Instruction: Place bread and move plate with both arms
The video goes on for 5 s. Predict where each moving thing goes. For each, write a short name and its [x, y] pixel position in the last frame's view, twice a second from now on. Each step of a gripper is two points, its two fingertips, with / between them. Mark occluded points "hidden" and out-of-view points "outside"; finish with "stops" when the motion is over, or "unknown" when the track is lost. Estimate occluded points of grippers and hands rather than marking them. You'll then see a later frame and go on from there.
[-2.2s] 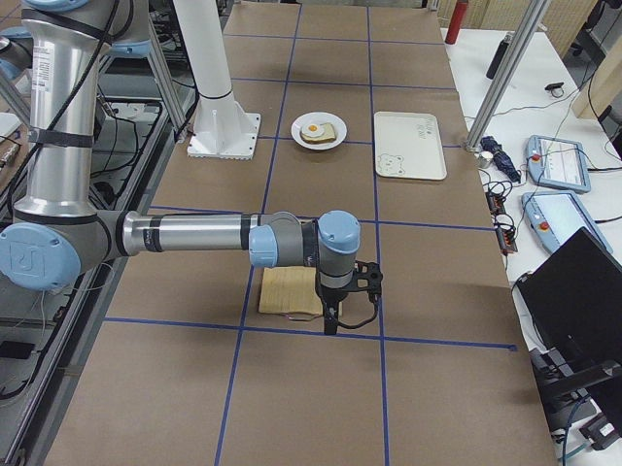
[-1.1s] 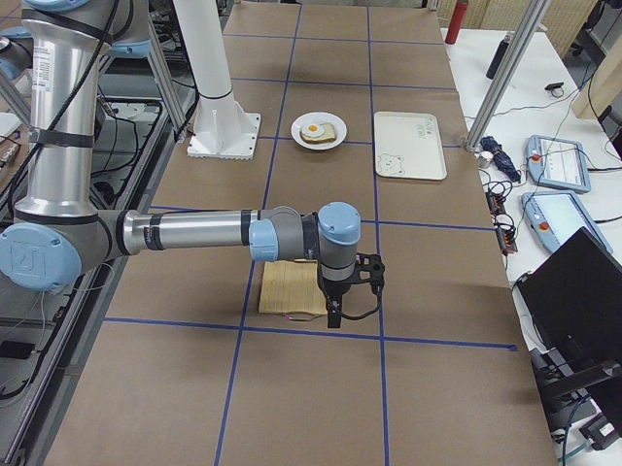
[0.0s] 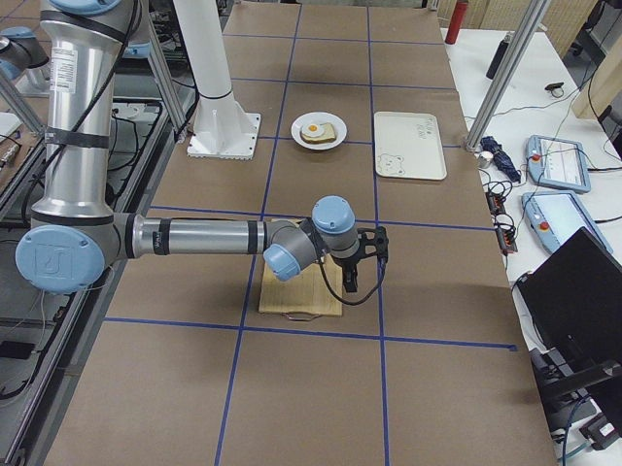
plain bread slice: hidden hidden [305, 251] [305, 251] [305, 251] [305, 250] [306, 248] [314, 225] [327, 187] [338, 151] [326, 136]
robot's right gripper: [352, 253]/[353, 282] [336, 237]/[333, 264] [323, 243]/[321, 265] [317, 253]/[317, 265] [316, 255]/[315, 265] [314, 259]/[314, 260] [316, 255]/[316, 256] [322, 240]/[322, 240] [345, 195]/[345, 196] [356, 148]/[356, 149] [341, 118]/[341, 119]

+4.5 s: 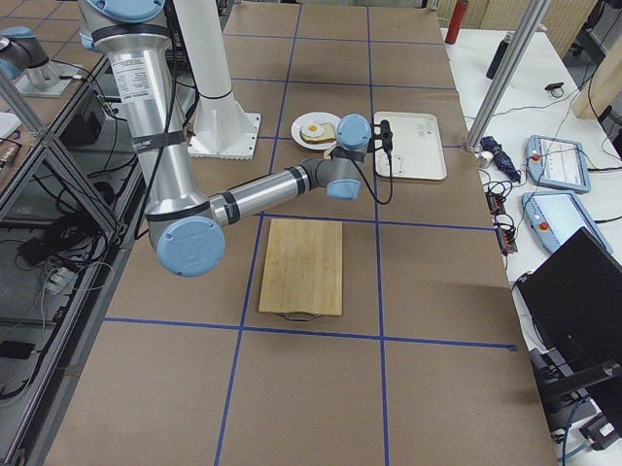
plain bread slice: [339, 152] [327, 137] [316, 123] stops
robot's left gripper: outside outside outside outside outside outside outside outside/[367, 7] [368, 24]/[364, 27] [349, 52]/[350, 51] [339, 84]/[338, 83]
robot's right gripper: [356, 153]/[356, 154] [343, 119]/[343, 120] [326, 117]/[326, 118] [324, 126]/[324, 127] [324, 132]/[324, 133] [324, 127]/[325, 139] [340, 120]/[341, 141] [373, 151]/[376, 174] [381, 221]/[389, 246] [347, 284]/[353, 315] [328, 307]/[331, 341]

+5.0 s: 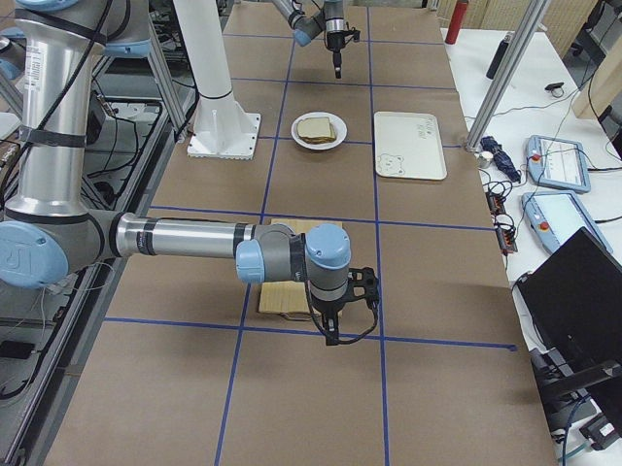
plain bread slice: [315, 127] [315, 127] [315, 127] [315, 127] [315, 127] [315, 127] [315, 127] [314, 128] [312, 130] [313, 131] [341, 119]
round white plate: [319, 130] [319, 130] [319, 130] [319, 130] [319, 130] [319, 130] [319, 130] [318, 131] [318, 132] [319, 132] [345, 121]
bread slice with fried egg: [318, 132] [318, 132] [318, 132] [318, 132] [318, 132] [318, 132] [318, 132] [317, 133] [317, 134] [318, 135] [345, 124]
robot's left gripper: [338, 84]/[338, 83] [325, 102]/[325, 100] [319, 113]/[319, 111] [317, 115]/[317, 114] [314, 118]/[314, 117] [310, 121]/[310, 120] [310, 123]/[309, 122] [309, 124]/[309, 123] [309, 122]/[309, 122] [312, 119]/[313, 118] [329, 114]/[330, 113]

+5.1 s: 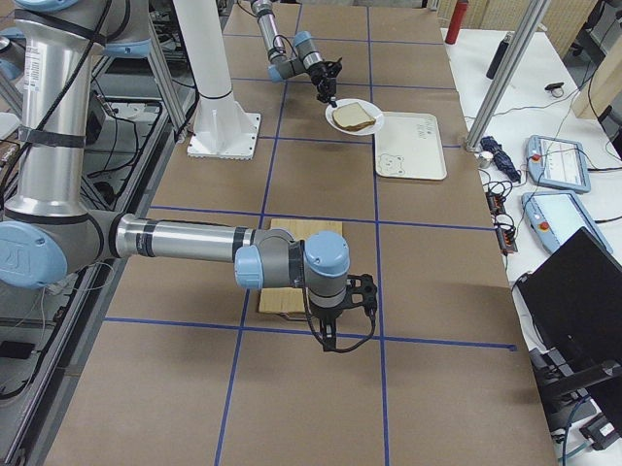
plain bread slice: [352, 115] [373, 118] [394, 121] [407, 125] [411, 131] [415, 137] stops
round white plate: [355, 116] [375, 118] [394, 120] [406, 124] [409, 131] [412, 137] stops
bread slice with fried egg: [355, 119] [375, 122] [396, 124] [408, 128] [411, 134] [414, 140] stops
robot's left gripper: [335, 112]/[336, 111] [350, 111]/[351, 110] [370, 119]/[370, 118] [387, 125]/[388, 124] [390, 136]/[391, 135] [385, 138]/[394, 132] [371, 132]/[384, 123] [358, 121]/[365, 120] [359, 98]/[355, 109] [376, 53]/[369, 67] [381, 14]/[373, 26]

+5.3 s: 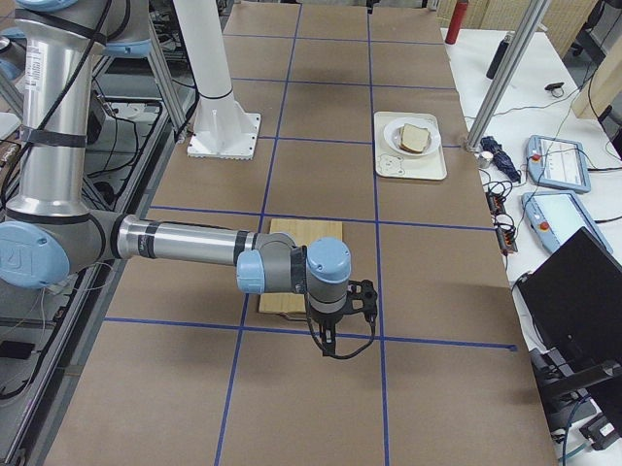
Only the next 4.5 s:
robot's left gripper: [374, 4]/[367, 14] outside/[347, 3] outside stops
robot's right gripper: [325, 316]/[328, 351] [326, 314]/[329, 349] [333, 310]/[337, 344] [344, 302]/[348, 336] stops

